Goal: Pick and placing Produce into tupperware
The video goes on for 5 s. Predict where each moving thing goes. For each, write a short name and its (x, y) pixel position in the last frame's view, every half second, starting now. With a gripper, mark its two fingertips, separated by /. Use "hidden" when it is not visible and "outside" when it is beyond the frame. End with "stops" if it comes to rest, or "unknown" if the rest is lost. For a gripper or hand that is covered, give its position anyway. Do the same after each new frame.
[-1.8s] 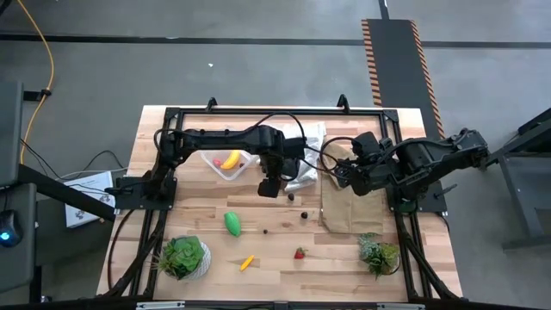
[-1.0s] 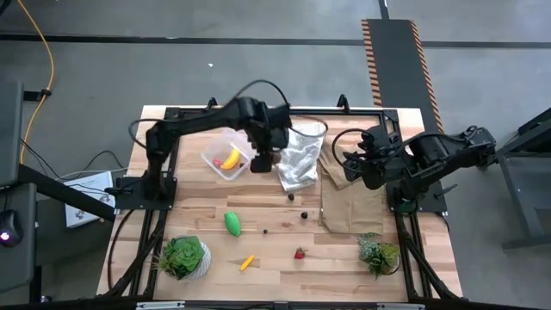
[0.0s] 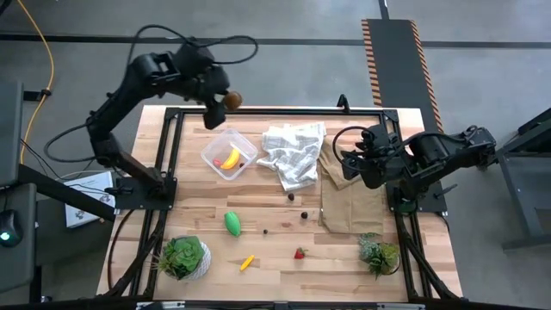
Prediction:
brown kiwi: (232, 101) (214, 102) (216, 123) (222, 136) (224, 142) hidden hidden hidden (221, 152) stops
robot's left gripper: (228, 95)/(231, 109) (208, 96)/(213, 109) (211, 120)/(216, 131) (217, 132)/(222, 141) (219, 139)/(224, 148) (220, 144)/(226, 152) (219, 144)/(226, 153) (224, 146)/(230, 155) (229, 146)/(232, 152) (212, 158)/(213, 163) (208, 168)/(210, 175)
robot's right gripper: (341, 152)/(355, 145) (341, 151)/(355, 145) (341, 151)/(355, 145) (341, 152)/(355, 145) (341, 152)/(355, 145) (341, 151)/(355, 144) (341, 151)/(355, 145) (340, 151)/(354, 145) (332, 159)/(344, 151) (322, 168)/(330, 159) (311, 204)/(316, 194)

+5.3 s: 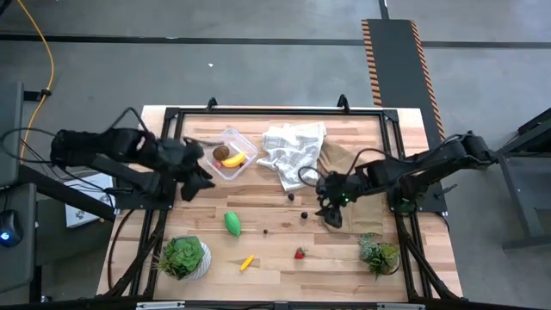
robot's left gripper: (213, 179)/(215, 186) (232, 201)/(233, 206) (236, 200)/(236, 206) (235, 202)/(235, 208) (235, 203)/(235, 209) (235, 203)/(235, 209) (235, 203)/(235, 209) (235, 202)/(235, 208) (235, 202)/(235, 208) (235, 202)/(235, 208) (237, 197)/(237, 203)
robot's right gripper: (316, 214)/(318, 200) (315, 219)/(315, 204) (309, 222)/(309, 209) (310, 220)/(310, 209) (310, 218)/(310, 207) (310, 218)/(310, 209) (310, 217)/(310, 211) (310, 217)/(310, 213) (310, 216)/(310, 215) (308, 216)/(308, 216) (296, 215)/(296, 215)

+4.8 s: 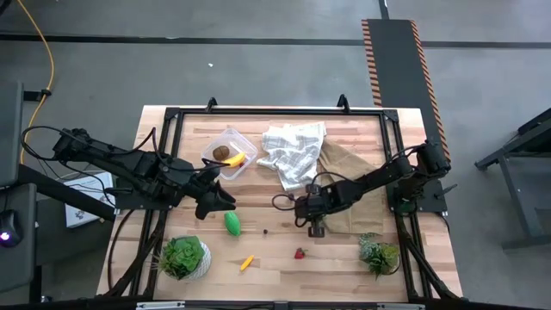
dark purple berry: hidden (282, 205) (260, 181) (251, 177) (247, 178) (246, 178) (245, 179) stops
robot's left gripper: (235, 202)/(235, 208) (239, 189)/(239, 197) (239, 173)/(241, 183) (237, 160)/(237, 172) (236, 162)/(236, 173) (238, 167)/(238, 179) (234, 178)/(234, 186) (237, 172)/(236, 177) (241, 174)/(241, 181) stops
robot's right gripper: (304, 216)/(304, 216) (288, 206)/(288, 206) (265, 185)/(265, 185) (256, 182)/(256, 182) (252, 185)/(252, 185) (251, 184)/(251, 184) (251, 185)/(251, 185) stops

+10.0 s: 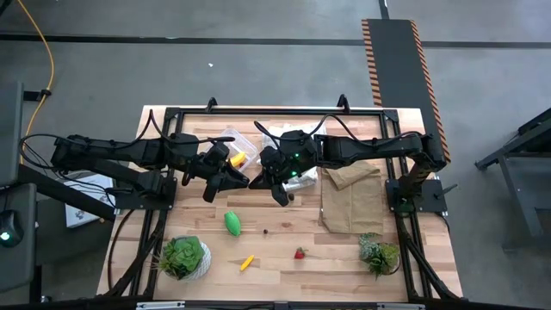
robot's left gripper: (248, 180)/(248, 184) (248, 179)/(248, 184) (249, 179)/(248, 184) (249, 179)/(248, 184) (249, 179)/(248, 184) (248, 180)/(248, 185) (244, 167)/(245, 172) (225, 142)/(228, 145) (228, 151)/(232, 155) stops
robot's right gripper: (250, 188)/(250, 188) (250, 188)/(250, 188) (250, 188)/(250, 188) (250, 189)/(249, 187) (251, 185)/(251, 178) (263, 189)/(264, 180) (274, 192)/(275, 184) (273, 191)/(275, 183) (273, 190)/(275, 182) (273, 190)/(275, 182) (288, 167)/(294, 160)

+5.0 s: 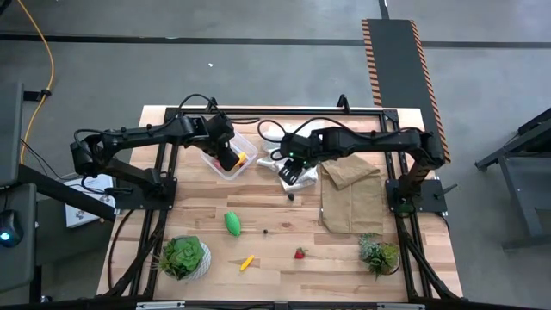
robot's left gripper: (227, 152)/(230, 156) (227, 153)/(230, 157) (226, 152)/(232, 158) (229, 162)/(234, 169) (232, 163)/(234, 170) (214, 176)/(215, 184) (211, 184)/(208, 196) (230, 196)/(222, 206) (236, 203)/(223, 215) (241, 208)/(224, 223) (240, 211)/(223, 225)
robot's right gripper: (288, 167)/(294, 160) (278, 168)/(284, 161) (278, 168)/(283, 161) (279, 172)/(284, 165) (298, 185)/(302, 178) (296, 207)/(300, 201) (293, 219)/(296, 213) (291, 216)/(295, 211) (294, 220)/(297, 214) (296, 218)/(300, 212) (301, 213)/(305, 207)

